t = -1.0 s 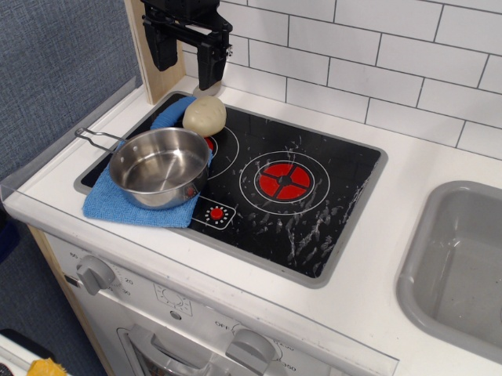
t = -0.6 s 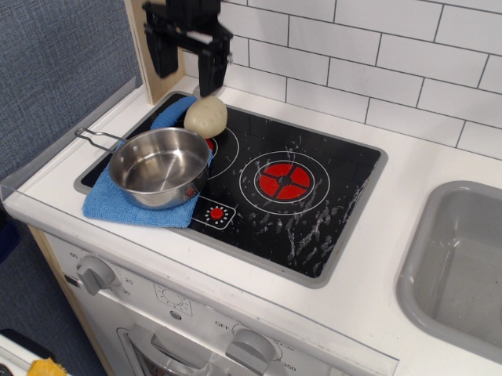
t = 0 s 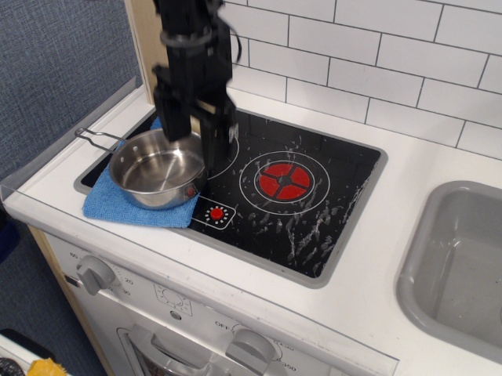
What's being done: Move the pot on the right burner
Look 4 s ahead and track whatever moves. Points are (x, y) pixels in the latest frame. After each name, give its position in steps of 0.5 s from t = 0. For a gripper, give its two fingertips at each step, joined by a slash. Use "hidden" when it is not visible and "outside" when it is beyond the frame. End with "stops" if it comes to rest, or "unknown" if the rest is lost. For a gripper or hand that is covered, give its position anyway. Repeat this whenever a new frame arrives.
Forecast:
small steel pot: (159, 168) (162, 168) (171, 172) (186, 157) (254, 99) (331, 127) (316, 153) (315, 160) (315, 161)
black robot gripper: (177, 140)/(216, 165) (189, 185)/(220, 211) (195, 197)/(206, 208) (210, 181)/(219, 192) (281, 115)/(289, 125) (349, 148)/(357, 158) (331, 177)/(339, 186) (326, 180)/(351, 204) (263, 115)/(311, 143)

